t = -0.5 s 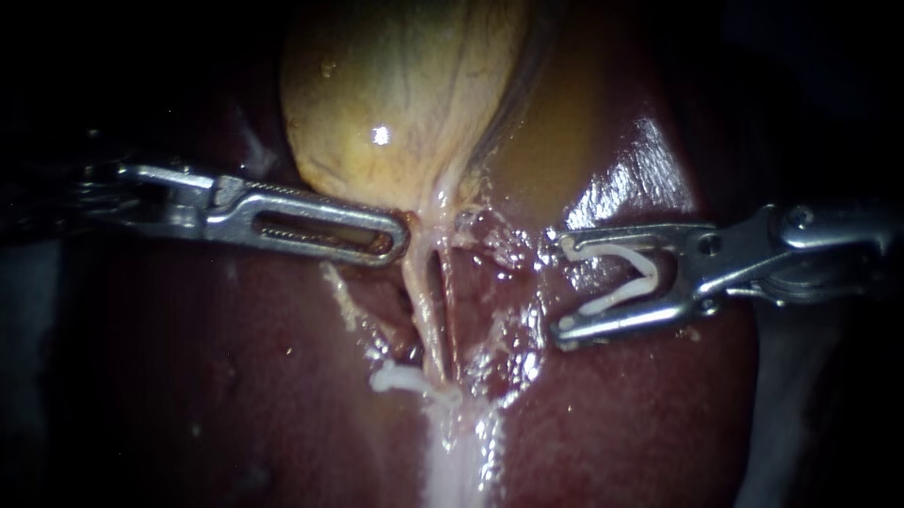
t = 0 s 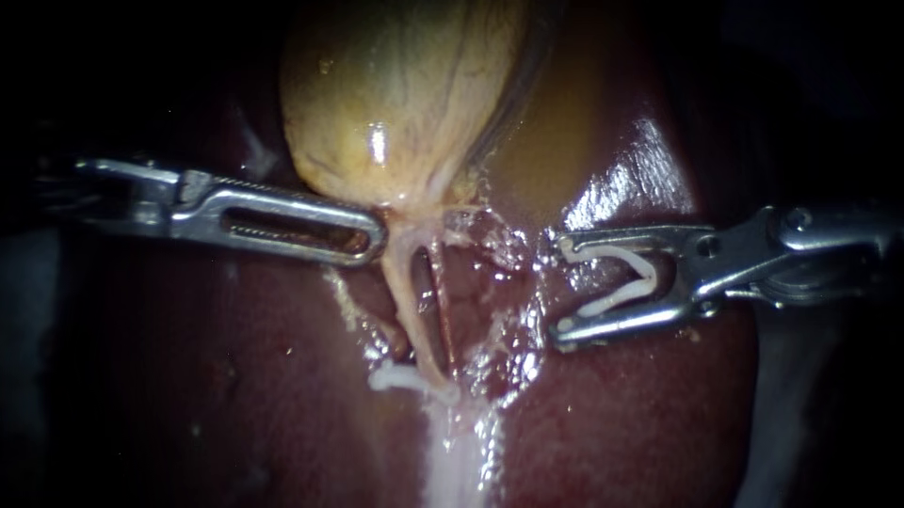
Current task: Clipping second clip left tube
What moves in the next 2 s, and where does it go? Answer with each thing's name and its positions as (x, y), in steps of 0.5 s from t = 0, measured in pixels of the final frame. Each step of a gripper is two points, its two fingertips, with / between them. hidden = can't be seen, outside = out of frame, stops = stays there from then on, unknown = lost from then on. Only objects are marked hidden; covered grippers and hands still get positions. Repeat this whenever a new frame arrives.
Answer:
white surgical clip: (613, 279) (554, 298) (501, 322) (449, 347) (397, 373)
right gripper: (558, 243)/(554, 339) (500, 264)/(492, 359) (449, 289)/(439, 379) (400, 314)/(389, 399) (350, 340)/(338, 419)

